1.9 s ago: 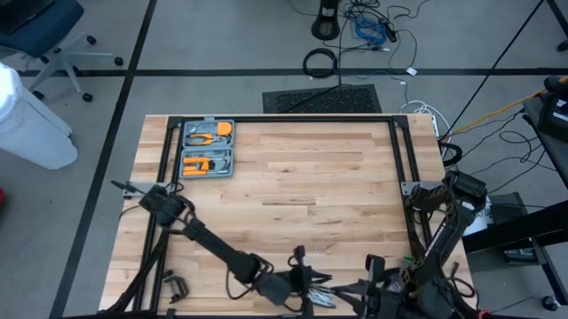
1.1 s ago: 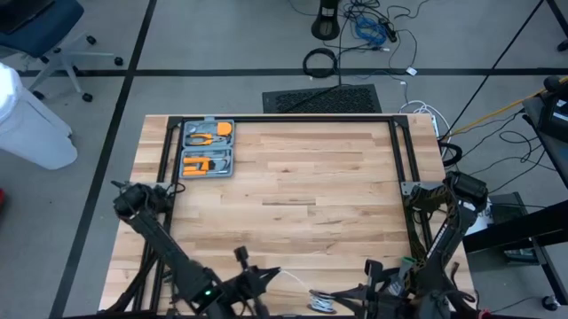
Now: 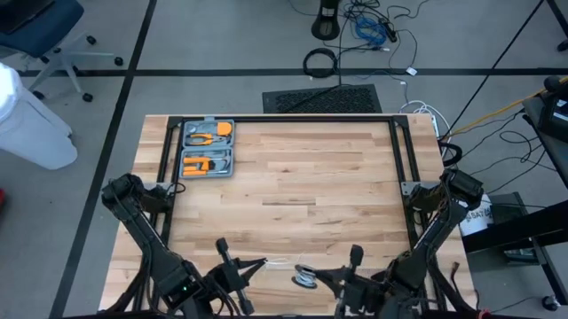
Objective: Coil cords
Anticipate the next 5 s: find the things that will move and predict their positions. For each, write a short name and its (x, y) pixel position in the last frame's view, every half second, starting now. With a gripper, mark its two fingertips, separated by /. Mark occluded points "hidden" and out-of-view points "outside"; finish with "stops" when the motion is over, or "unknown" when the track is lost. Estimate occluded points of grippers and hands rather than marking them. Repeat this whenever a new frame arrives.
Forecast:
black spool with white cord: (304, 276) (303, 261) (303, 260) (303, 259) (303, 258) (307, 266) (311, 274) (314, 277) (320, 284) stops
robot's left gripper: (267, 259)/(267, 259) (276, 268)/(276, 268) (300, 274)/(300, 274) (313, 272)/(313, 272) (312, 272)/(312, 273) (308, 277)/(308, 283) (305, 283)/(305, 289) (304, 284)/(305, 290) (314, 282)/(317, 292) (323, 286)/(325, 296) (328, 290)/(328, 300)
robot's right gripper: (314, 274)/(314, 274) (312, 257)/(312, 257) (308, 246)/(308, 246) (309, 247)/(309, 247) (312, 254)/(312, 254) (317, 261)/(317, 261) (322, 269)/(322, 269) (324, 273)/(324, 273) (329, 279)/(329, 279) stops

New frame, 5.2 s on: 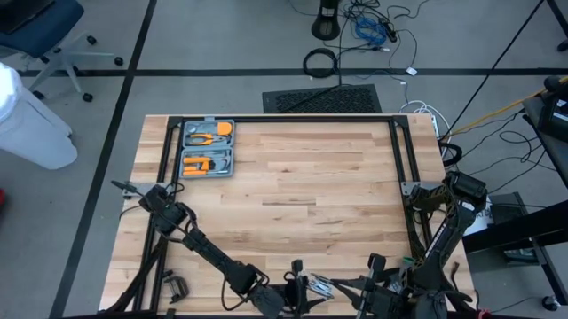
robot's left gripper: (328, 289)/(328, 299) (328, 282)/(329, 292) (333, 282)/(334, 291) (334, 290)/(334, 295) (334, 293)/(334, 299) (333, 291)/(333, 300) (333, 293)/(333, 298) (331, 290)/(331, 291) (300, 265)/(300, 265) (282, 252)/(282, 252) (276, 242)/(276, 242)

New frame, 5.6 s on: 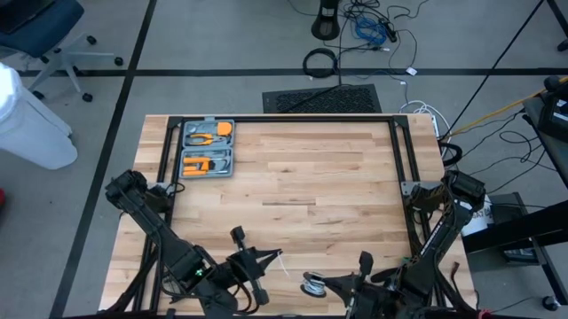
black spool with white cord: (313, 285) (310, 278) (300, 261) (298, 251) (297, 247) (295, 240) (294, 243) (293, 245) (290, 251) (287, 259) (294, 272)
robot's left gripper: (282, 250)/(282, 250) (284, 249)/(285, 249) (289, 253)/(289, 253) (288, 248)/(288, 248) (287, 241)/(287, 241) (299, 254)/(299, 254) (307, 264)/(308, 264) (301, 263)/(301, 264) (291, 253)/(291, 253) (290, 259)/(290, 259) (288, 254)/(288, 254)
robot's right gripper: (322, 280)/(322, 280) (319, 274)/(319, 274) (310, 258)/(310, 258) (308, 247)/(308, 247) (306, 242)/(306, 242) (304, 237)/(304, 237) (305, 236)/(305, 236) (303, 239)/(303, 239) (299, 247)/(299, 247) (296, 252)/(296, 252) (300, 265)/(300, 265)

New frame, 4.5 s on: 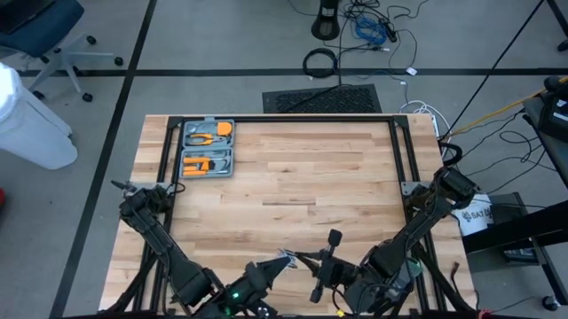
black spool with white cord: (287, 259) (294, 272) (305, 288) (312, 300) hidden hidden hidden (304, 317) (301, 315) (298, 312) (297, 311)
robot's left gripper: (290, 259)/(290, 259) (288, 254)/(288, 254) (287, 252)/(287, 253) (284, 247)/(288, 254) (298, 250)/(301, 259) (302, 259)/(304, 268) (287, 288)/(290, 300) (285, 296)/(288, 308) (285, 305)/(287, 317) (279, 312)/outside (284, 297)/(287, 310)
robot's right gripper: (296, 252)/(296, 252) (300, 265)/(300, 265) (310, 277)/(310, 277) (320, 291)/(320, 291) (311, 306)/(311, 306) outside outside (304, 313)/(304, 313) (302, 305)/(302, 305) (301, 300)/(301, 300) (301, 300)/(301, 300)

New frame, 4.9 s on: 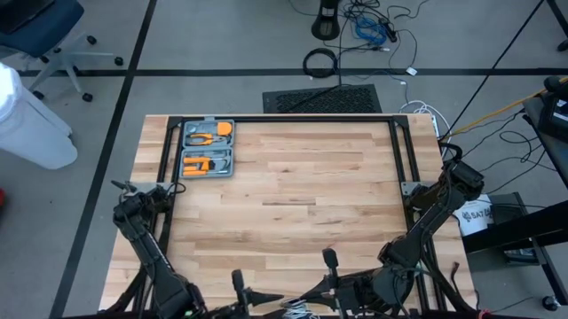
black spool with white cord: (297, 311) (297, 310) (296, 308) (295, 303) (294, 291) (296, 266) stops
robot's left gripper: (284, 297)/(287, 310) (285, 289)/(289, 301) (290, 292)/(291, 298) (290, 294)/(290, 294) (285, 288)/(285, 288) (289, 256)/(289, 256) (287, 257)/(287, 257) stops
robot's right gripper: (301, 300)/(301, 300) (301, 299)/(301, 299) (301, 299)/(301, 299) (302, 295)/(301, 294) (319, 297)/(319, 290) (304, 315)/(304, 307) (298, 290)/(302, 278) (296, 279)/(299, 271) (294, 280)/(298, 271) (291, 272)/(291, 270) (290, 281)/(293, 273)

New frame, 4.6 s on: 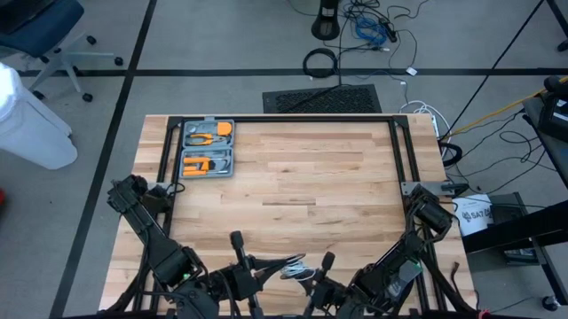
black spool with white cord: (294, 267) (295, 268) (297, 269) (298, 272) (299, 283) (299, 294) (299, 296) (299, 292) stops
robot's left gripper: (286, 261)/(286, 261) (287, 262)/(287, 262) (289, 262)/(289, 262) (291, 264)/(291, 264) (297, 281)/(297, 281) (294, 284)/(294, 284) (293, 289)/(293, 289) (292, 286)/(292, 286) stops
robot's right gripper: (291, 271)/(291, 271) (288, 282)/(292, 272) (284, 279)/(285, 274) (285, 275)/(285, 274) (287, 267)/(287, 267) (303, 296)/(305, 291) (312, 310)/(314, 302) (321, 313)/(324, 305) (321, 313)/(324, 305) outside/(319, 315) outside

